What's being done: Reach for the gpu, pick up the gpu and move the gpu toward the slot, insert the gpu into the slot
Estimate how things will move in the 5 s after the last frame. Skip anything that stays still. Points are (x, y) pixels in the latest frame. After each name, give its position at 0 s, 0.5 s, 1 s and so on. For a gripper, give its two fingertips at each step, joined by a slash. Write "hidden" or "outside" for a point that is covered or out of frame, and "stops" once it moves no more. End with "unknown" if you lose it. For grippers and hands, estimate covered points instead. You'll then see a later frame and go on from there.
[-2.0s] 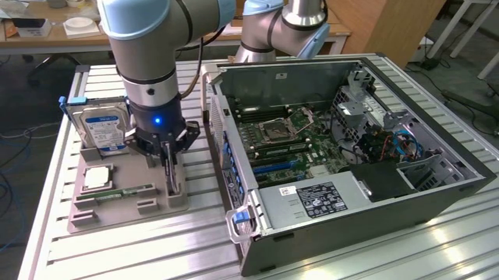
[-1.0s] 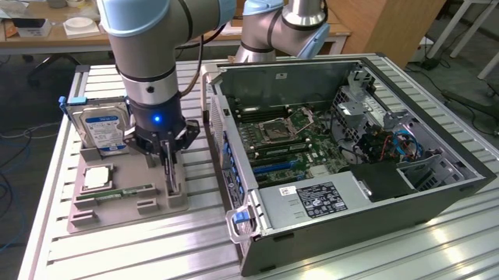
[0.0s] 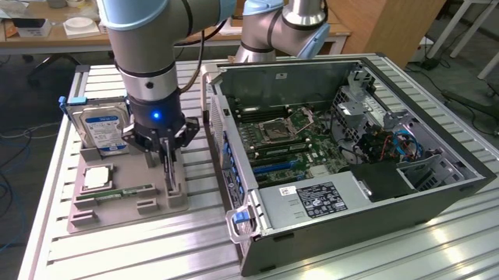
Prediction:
graphics card: (169, 163) (168, 162) (168, 159) (166, 155) (165, 146) (163, 137) (161, 128) (160, 118) (158, 107) (156, 97) (155, 89)
gripper: (173, 160)/(164, 161) (172, 158)/(164, 159) (172, 157)/(163, 158) (171, 152)/(162, 153) (170, 144)/(161, 146) (169, 136)/(159, 138) (167, 128)/(157, 129) (166, 118)/(155, 120) (164, 109)/(153, 110) (162, 98)/(151, 99) (161, 88)/(149, 89)

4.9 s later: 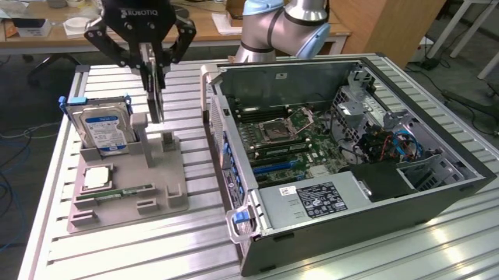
graphics card: (154, 89) (157, 88) (161, 88) (168, 87) (183, 86) (199, 86) (215, 86) (229, 86) (242, 85) (252, 85) (274, 85)
gripper: (161, 89)/(149, 90) (162, 88)/(150, 89) (165, 88)/(154, 89) (171, 87)/(160, 89) (186, 87)/(175, 88) (201, 86)/(190, 87) (214, 86)/(204, 88) (228, 87)/(218, 88) (241, 87)/(231, 88) (251, 86)/(241, 87) (274, 87)/(265, 88)

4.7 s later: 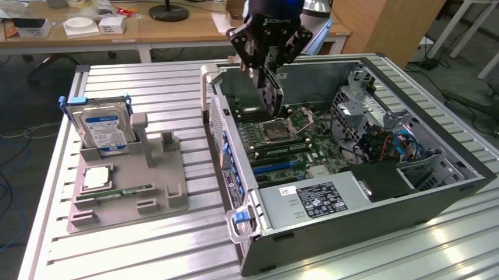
graphics card: (269, 85) (277, 85) (283, 84) (287, 84) (295, 84) (304, 83) (312, 83) (320, 83) stops
gripper: (260, 86)/(251, 87) (276, 87)/(267, 88) (279, 87)/(270, 88) (284, 87)/(276, 88) (292, 86)/(283, 87) (302, 86)/(293, 87) (312, 85)/(304, 86) (321, 85)/(313, 86) stops

